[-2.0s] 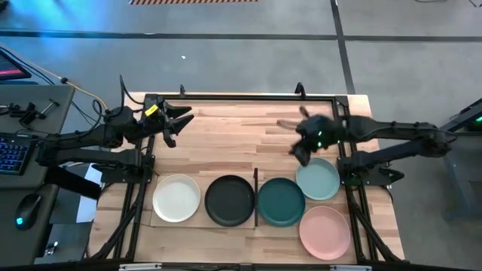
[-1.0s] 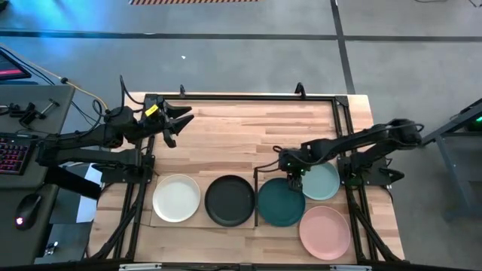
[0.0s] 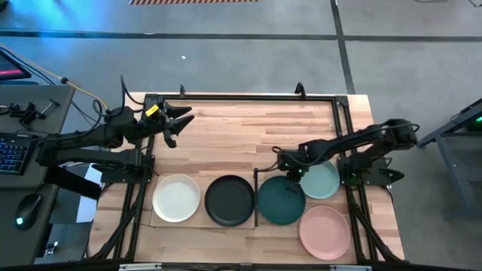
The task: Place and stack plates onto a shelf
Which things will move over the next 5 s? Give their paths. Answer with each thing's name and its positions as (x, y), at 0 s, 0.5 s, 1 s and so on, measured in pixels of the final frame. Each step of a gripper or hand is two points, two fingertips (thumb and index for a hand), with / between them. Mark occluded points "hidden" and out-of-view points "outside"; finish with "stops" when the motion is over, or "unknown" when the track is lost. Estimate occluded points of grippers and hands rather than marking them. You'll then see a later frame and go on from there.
dark teal plate: (282, 200) (293, 201) (296, 196) (278, 185) (243, 184) (217, 186) (226, 195) (228, 199) stops
robot's left gripper: (191, 109)/(193, 116) (191, 109)/(193, 115) (191, 108)/(193, 115) (188, 104)/(190, 111) (176, 93)/(177, 100) (174, 92)/(174, 99) (175, 93)/(176, 100) (175, 93)/(176, 100) (175, 93)/(176, 100) (179, 96)/(180, 103) (186, 101)/(188, 108)
robot's right gripper: (287, 180)/(287, 180) (298, 179)/(298, 179) (305, 183)/(305, 183) (293, 140)/(293, 140) (241, 124)/(241, 124) (221, 163)/(221, 163) (231, 172)/(231, 172) (229, 176)/(229, 175) (234, 174)/(233, 165) (255, 157)/(254, 148) (265, 132)/(266, 124)

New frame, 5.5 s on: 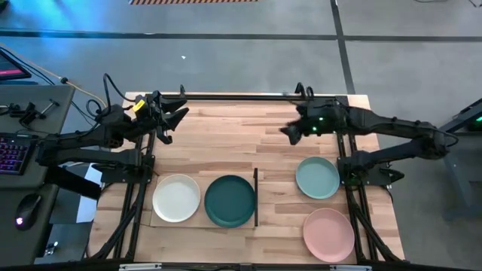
light blue plate: (318, 178) (318, 178) (316, 177) (310, 175) (293, 159) (258, 124) (205, 153) (183, 181) (180, 191) (178, 193) (173, 197)
robot's left gripper: (187, 101)/(188, 108) (187, 101)/(188, 108) (187, 101)/(188, 108) (186, 101)/(188, 107) (187, 100)/(190, 106) (179, 91)/(182, 99) (171, 85)/(173, 93) (176, 89)/(178, 97) (176, 90)/(178, 97) (176, 90)/(179, 97) (182, 97)/(184, 104)
robot's right gripper: (279, 130)/(284, 126) (313, 160)/(321, 155) (312, 163)/(316, 155) (315, 160)/(315, 159) (310, 143)/(310, 143) (277, 105)/(277, 105) (218, 136)/(218, 136) (198, 169)/(198, 169) (191, 178)/(193, 176) (192, 172)/(196, 166) (207, 159)/(207, 158)

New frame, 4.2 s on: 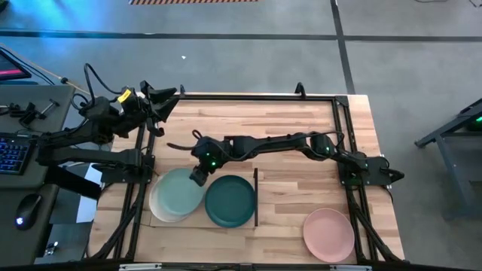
light blue plate: (181, 191) (176, 195) (172, 197) stops
robot's left gripper: (176, 90)/(178, 97) (178, 92)/(180, 99) (182, 98)/(185, 105) (192, 111)/(194, 118) (204, 118)/(205, 125) (204, 118)/(205, 125) (204, 118)/(205, 125) (204, 118)/(205, 125) (204, 117)/(205, 124) (204, 117)/(205, 124) (198, 115)/(199, 122)
robot's right gripper: (190, 178)/(193, 174) (199, 163)/(202, 159) (220, 149)/(221, 149) (258, 134)/(258, 134) (271, 130)/(271, 130) (274, 144)/(274, 144) (323, 199)/(327, 195) (331, 212)/(334, 204) (331, 216)/(333, 208) (332, 214)/(332, 213) (333, 220)/(333, 220)

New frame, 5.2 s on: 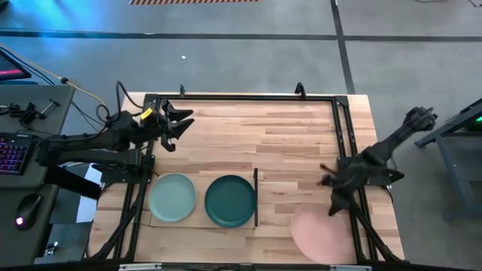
pink plate: (321, 233) (268, 167) (228, 171) (224, 195) (229, 198) stops
robot's left gripper: (193, 112)/(194, 119) (188, 108)/(189, 115) (170, 95)/(168, 103) (170, 95)/(169, 103) (171, 96)/(170, 104) (172, 96)/(171, 104) (172, 97)/(171, 104) (181, 101)/(180, 108) (188, 105)/(189, 113) (198, 132)/(198, 132) (189, 130)/(189, 130)
robot's right gripper: (330, 216)/(330, 216) (290, 155)/(290, 155) (239, 150)/(239, 150) (234, 171)/(234, 171) (238, 176)/(238, 176) (238, 179)/(239, 176) (238, 183)/(237, 176) (253, 155)/(252, 147) (266, 142)/(267, 136) (263, 137)/(264, 131) (264, 134)/(264, 126)

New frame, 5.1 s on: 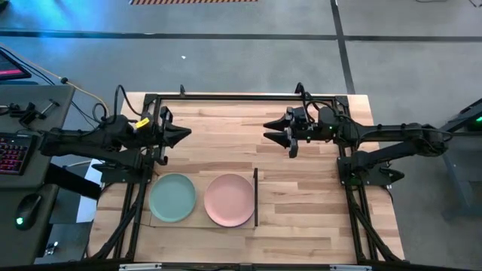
robot's left gripper: (191, 131)/(191, 131) (191, 131)/(191, 131) (186, 135)/(186, 135) (185, 138)/(185, 138) (185, 146)/(185, 146) (190, 155)/(190, 155) (191, 159)/(191, 159) stops
robot's right gripper: (264, 134)/(264, 126) (278, 127)/(278, 126) (280, 124)/(280, 124) (279, 126)/(279, 126) (279, 128)/(279, 128) (279, 127)/(279, 127) (279, 128)/(279, 128) (292, 146)/(292, 146) (303, 151)/(303, 151) (303, 147)/(303, 147) (299, 154)/(299, 154)

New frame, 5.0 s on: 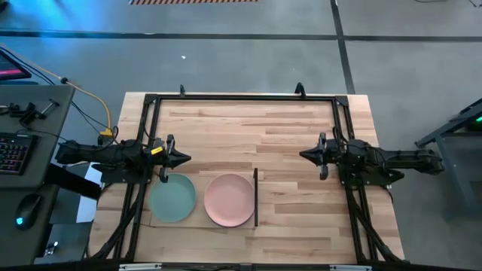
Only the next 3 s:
human hand: outside outside outside outside outside (1, 234)/(17, 214) (9, 215)/(20, 196)

